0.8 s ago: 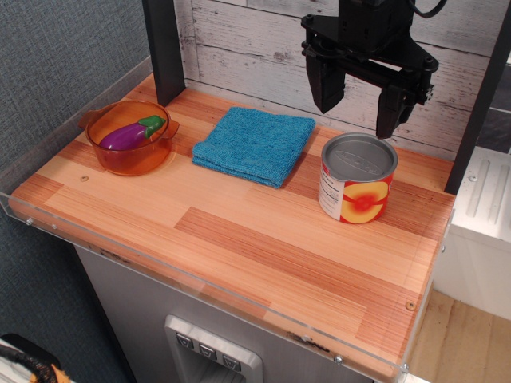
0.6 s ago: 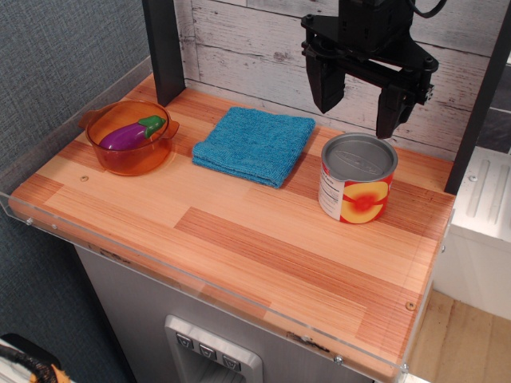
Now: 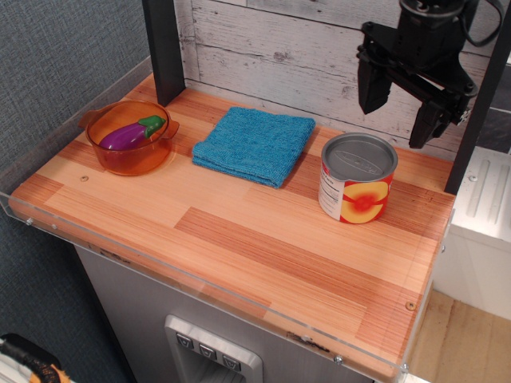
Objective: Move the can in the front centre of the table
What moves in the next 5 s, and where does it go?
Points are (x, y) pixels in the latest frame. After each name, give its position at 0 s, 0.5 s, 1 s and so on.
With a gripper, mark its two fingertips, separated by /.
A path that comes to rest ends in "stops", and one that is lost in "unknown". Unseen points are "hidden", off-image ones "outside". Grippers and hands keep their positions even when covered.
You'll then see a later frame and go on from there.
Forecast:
can of peaches: (357, 178) (356, 178) (355, 180) (334, 191) (298, 213) (254, 233) (216, 235) (196, 233) (191, 231) stops
black robot gripper: (366, 113)/(415, 148) (387, 120)/(425, 155) (374, 140)/(408, 174) (349, 155)/(381, 188) (313, 170)/(344, 205) (272, 187)/(299, 226) (236, 184)/(256, 223) (212, 176)/(228, 213) (196, 140)/(217, 176) (194, 107)/(233, 138) (212, 83)/(266, 105)

